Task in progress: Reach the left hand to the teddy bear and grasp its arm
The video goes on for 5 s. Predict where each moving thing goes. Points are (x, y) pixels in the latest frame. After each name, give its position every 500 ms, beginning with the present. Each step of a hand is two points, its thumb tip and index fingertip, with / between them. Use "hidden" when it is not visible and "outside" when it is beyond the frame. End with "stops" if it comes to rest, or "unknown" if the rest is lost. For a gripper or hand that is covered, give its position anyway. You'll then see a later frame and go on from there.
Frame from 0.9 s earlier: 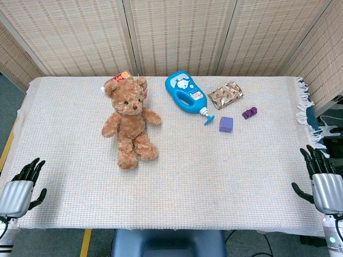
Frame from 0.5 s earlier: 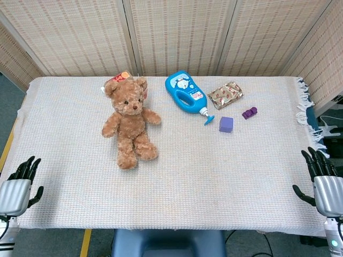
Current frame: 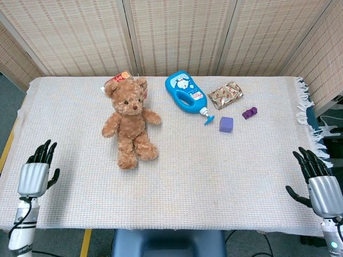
left robot hand: (58, 169)/(56, 143) (84, 147)/(83, 122) (93, 140)/(88, 116) (101, 139)/(93, 115) (110, 142)/(101, 119) (118, 139)/(106, 116) (117, 136)/(109, 119) (112, 134)/(107, 121) (110, 133)/(105, 121) (111, 136)/(107, 124) (111, 137)/(107, 125)

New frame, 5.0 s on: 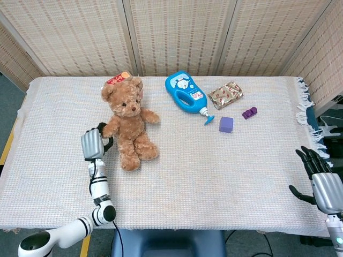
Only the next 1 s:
left robot hand: (111, 137)/(107, 125) (111, 139)/(107, 126) (72, 162)/(69, 140)

